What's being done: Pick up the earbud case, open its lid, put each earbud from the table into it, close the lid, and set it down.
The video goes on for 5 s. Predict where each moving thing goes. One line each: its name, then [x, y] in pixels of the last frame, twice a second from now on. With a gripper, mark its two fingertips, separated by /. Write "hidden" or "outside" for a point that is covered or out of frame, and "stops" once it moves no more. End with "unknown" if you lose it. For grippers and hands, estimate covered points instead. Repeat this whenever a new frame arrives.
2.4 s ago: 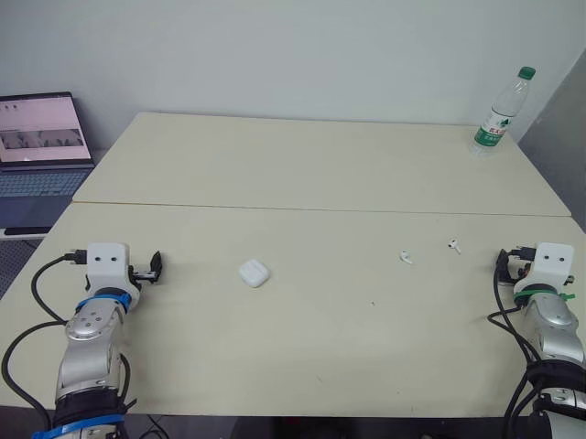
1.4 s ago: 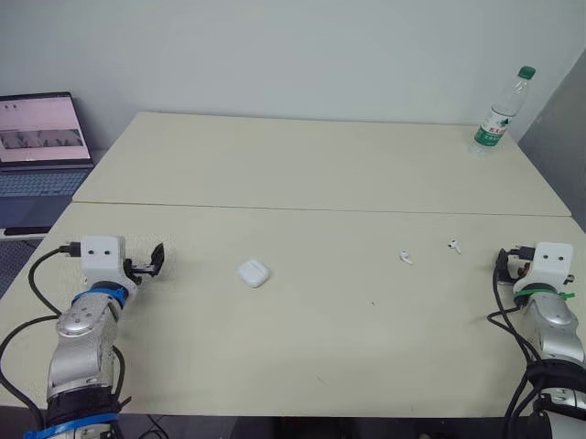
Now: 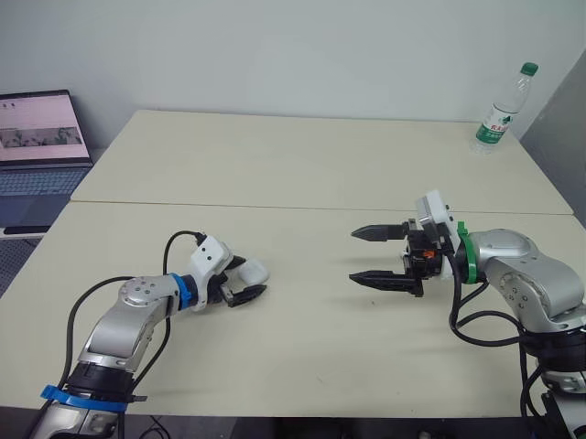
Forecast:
white earbud case: [255, 273] [255, 268] [287, 218] [296, 216] [299, 219] [304, 217] [319, 219] [302, 230] [292, 233] [291, 230] [295, 213]
left gripper: [245, 260]/[267, 286] [246, 259]/[266, 279] [287, 200]/[295, 234] [296, 196]/[294, 234] [300, 201]/[297, 240] [294, 198]/[298, 241] [272, 201]/[280, 244] [284, 214]/[284, 238] [290, 218]/[288, 240] [287, 219]/[288, 237] [289, 208]/[296, 223]
right gripper: [349, 276]/[351, 234] [352, 273]/[354, 232] [302, 239]/[314, 214] [279, 237]/[291, 215] [280, 235]/[292, 219] [290, 232]/[300, 221] [309, 229]/[319, 217] [292, 241]/[305, 225] [284, 244]/[296, 227] [287, 242]/[299, 223] [306, 237]/[317, 203]

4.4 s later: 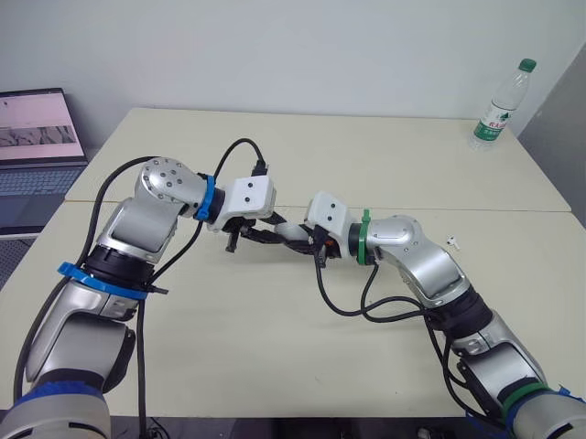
white earbud case: [290, 233] [294, 217] [301, 206] [309, 208] [315, 212] [287, 197] [267, 190] [268, 192] [269, 196] [266, 208] [266, 208]
white earbud: hidden hidden hidden [406, 258] [406, 258] hidden [406, 258] [407, 257] [455, 270] [534, 310] [537, 307]
left gripper: [287, 221]/[287, 240] [288, 210]/[295, 226] [293, 204]/[305, 217] [300, 210]/[316, 219] [306, 215]/[322, 225] [279, 203]/[296, 210] [261, 197]/[279, 202] [262, 198]/[280, 202] [263, 203]/[280, 206] [260, 215]/[277, 218] [260, 215]/[277, 219]
right gripper: [283, 243]/[295, 227] [302, 238]/[314, 207] [317, 230]/[328, 188] [319, 218]/[330, 175] [318, 203]/[332, 166] [351, 225]/[371, 199] [382, 255]/[405, 235] [395, 258]/[407, 246] [446, 273]/[449, 265] [527, 316]/[526, 305] [531, 319]/[529, 298]

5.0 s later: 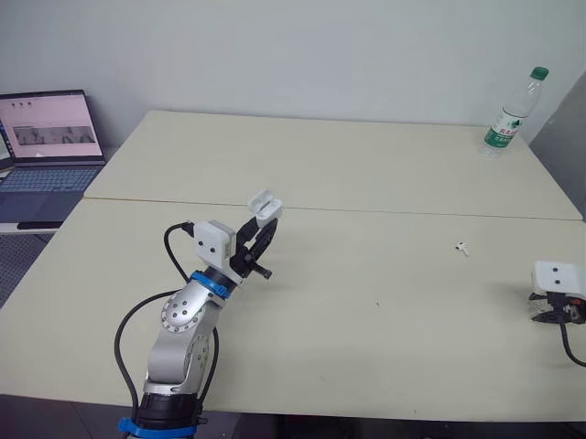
white earbud case: [266, 208] [267, 208] [269, 209] [282, 201] [289, 195] [293, 188] [298, 181] [293, 186] [286, 193] [281, 199] [280, 199]
white earbud: [537, 307] [542, 311] [545, 317] [381, 221] [312, 181] [304, 179] [297, 176] [291, 183] [284, 193] [279, 201] [279, 201]
left gripper: [260, 215]/[277, 219] [261, 216]/[279, 219] [263, 216]/[281, 219] [276, 209]/[293, 213] [283, 202]/[300, 207] [287, 196]/[304, 202] [291, 190]/[308, 197] [287, 194]/[304, 201] [280, 201]/[297, 206] [275, 207]/[292, 211] [274, 207]/[292, 211]
right gripper: [531, 319]/[529, 298] [537, 321]/[535, 304] [540, 324]/[538, 313] [375, 227]/[378, 217] [304, 186]/[310, 177] [298, 183]/[304, 174] [291, 180]/[298, 171] [334, 192]/[345, 182] [390, 207]/[406, 196] [439, 224]/[460, 212] [446, 238]/[464, 226]

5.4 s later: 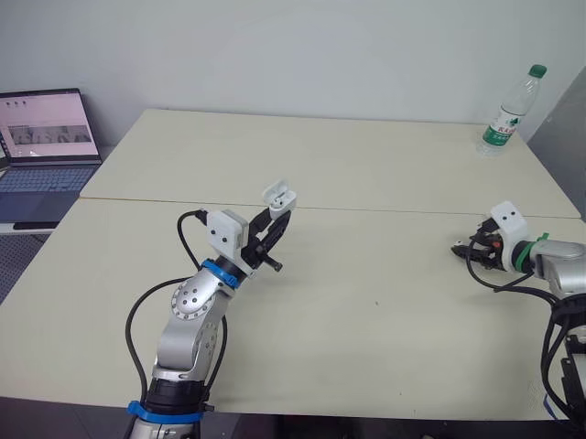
white earbud case: [279, 198] [279, 198] [279, 200] [285, 203] [284, 205] [283, 205] [287, 202] [296, 194] [306, 185] stops
white earbud: [278, 201] [278, 201] [277, 202] [283, 206] [282, 208] [281, 208] [285, 204] [294, 195] [303, 187] stops
white earbud: [461, 247] [459, 245] [491, 286] [535, 318] [541, 319] [500, 303] [448, 270] [382, 213] [315, 155] [314, 166] [315, 170]
left gripper: [274, 207]/[291, 210] [274, 207]/[291, 210] [273, 208]/[290, 212] [278, 211]/[296, 214] [277, 213]/[295, 216] [277, 213]/[294, 216] [280, 210]/[298, 213] [290, 201]/[307, 205] [299, 192]/[317, 197] stops
right gripper: [451, 249]/[468, 238] [451, 247]/[457, 242] [484, 291]/[490, 282] [528, 325]/[530, 316] [532, 327]/[534, 312] [493, 309]/[495, 296] [443, 275]/[446, 264] [375, 216]/[381, 207] [307, 157]/[315, 150] [306, 168]/[315, 160] [308, 171]/[316, 162]

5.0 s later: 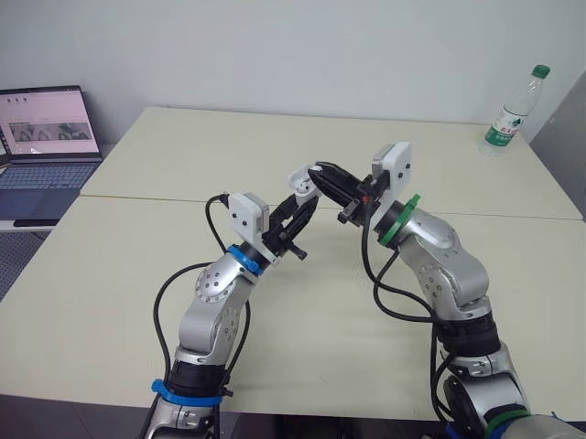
white earbud case: [306, 185] [305, 183] [306, 183] [318, 198] [326, 211] [319, 205] [315, 206] [316, 208] [316, 209] [317, 227] [322, 257]
white earbud: [303, 187] [302, 185] [303, 185] [315, 200] hidden hidden hidden hidden hidden hidden hidden
white earbud: [315, 170] [315, 171] [314, 177] [326, 194] hidden hidden hidden hidden hidden hidden hidden
left gripper: [299, 192]/[318, 197] [299, 190]/[318, 194] [300, 192]/[318, 196] [309, 204]/[328, 211] [314, 215]/[333, 223] [308, 208]/[327, 215] [305, 208]/[323, 215] [307, 209]/[325, 216] [305, 212]/[323, 218] [310, 229]/[324, 235] [321, 255]/[331, 261]
right gripper: [308, 171]/[316, 162] [309, 172]/[317, 163] [318, 169]/[332, 157] [336, 164]/[343, 158] [326, 182]/[328, 179] [325, 207]/[328, 203] [341, 204]/[344, 200] [329, 196]/[332, 192] [330, 195]/[333, 187] [345, 212]/[349, 193] [355, 237]/[361, 204]

